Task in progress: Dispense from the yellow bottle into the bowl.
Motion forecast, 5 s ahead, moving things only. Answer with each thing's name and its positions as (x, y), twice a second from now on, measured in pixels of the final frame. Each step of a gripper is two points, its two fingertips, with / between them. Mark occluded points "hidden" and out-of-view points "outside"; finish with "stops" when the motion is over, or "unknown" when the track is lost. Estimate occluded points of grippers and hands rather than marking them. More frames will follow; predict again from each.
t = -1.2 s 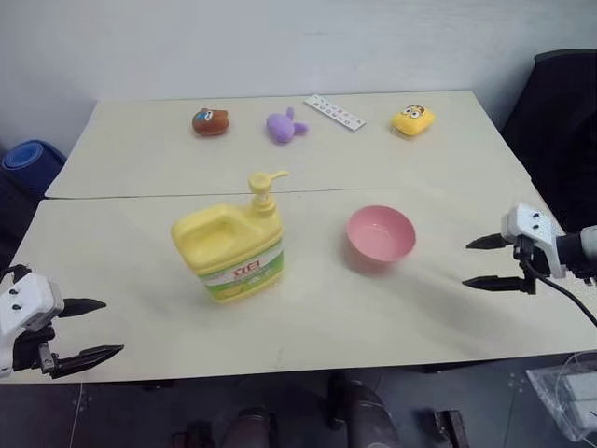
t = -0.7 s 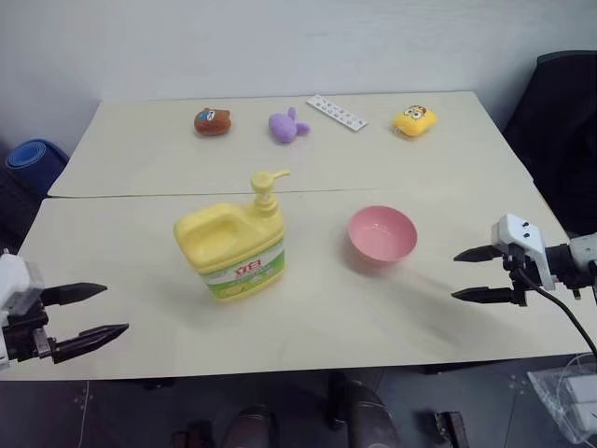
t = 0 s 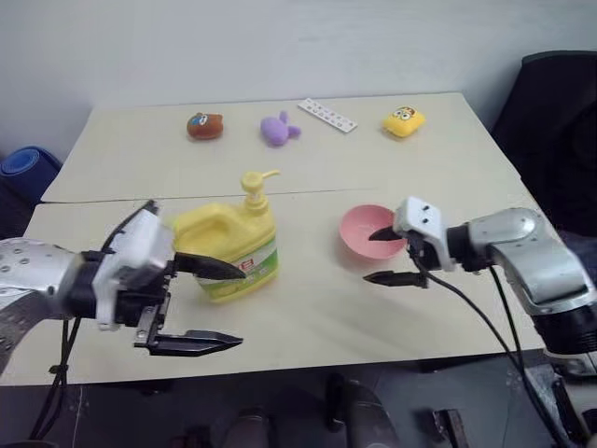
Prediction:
pink bowl: (372, 234) (372, 234) (372, 234) (373, 231) (349, 203) (300, 164) (278, 163) (272, 162) (277, 160) (284, 164) (285, 166)
left gripper: (246, 276)/(243, 341) (255, 260)/(254, 320) (258, 252)/(258, 312) (255, 230)/(257, 288) (245, 180)/(250, 223) (237, 136)/(241, 150) (244, 155)/(245, 160) (249, 172)/(249, 177) stops
right gripper: (368, 239)/(363, 278) (360, 239)/(353, 264) (357, 248)/(352, 262) (360, 247)/(355, 258) (346, 223)/(341, 235) (309, 187)/(305, 204) (289, 185)/(286, 203) (286, 184)/(283, 203) (292, 184)/(290, 202) (297, 189)/(296, 205) (298, 190)/(298, 207)

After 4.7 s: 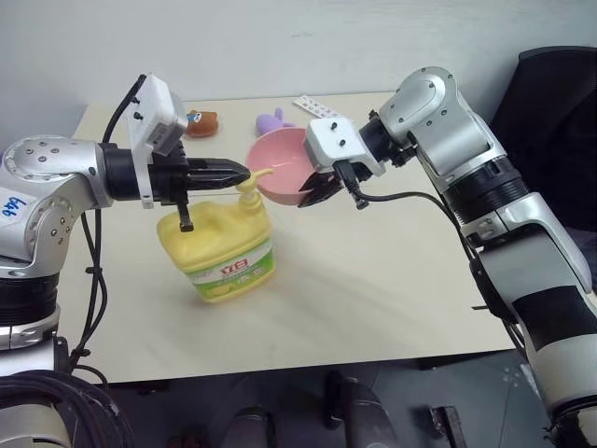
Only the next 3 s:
pink bowl: (285, 166) (285, 165) (286, 165) (284, 161) (312, 182) (346, 221) (359, 234)
left gripper: (250, 172)/(250, 176) (247, 177)/(247, 181) (249, 177)/(249, 180) (246, 172)/(246, 176) (185, 156)/(189, 189) (124, 188)/(136, 245) (113, 223)/(129, 284)
right gripper: (298, 190)/(298, 207) (298, 190)/(298, 207) (299, 190)/(299, 206) (298, 187)/(297, 203) (324, 205)/(320, 220) (345, 241)/(340, 253) (348, 254)/(343, 267)

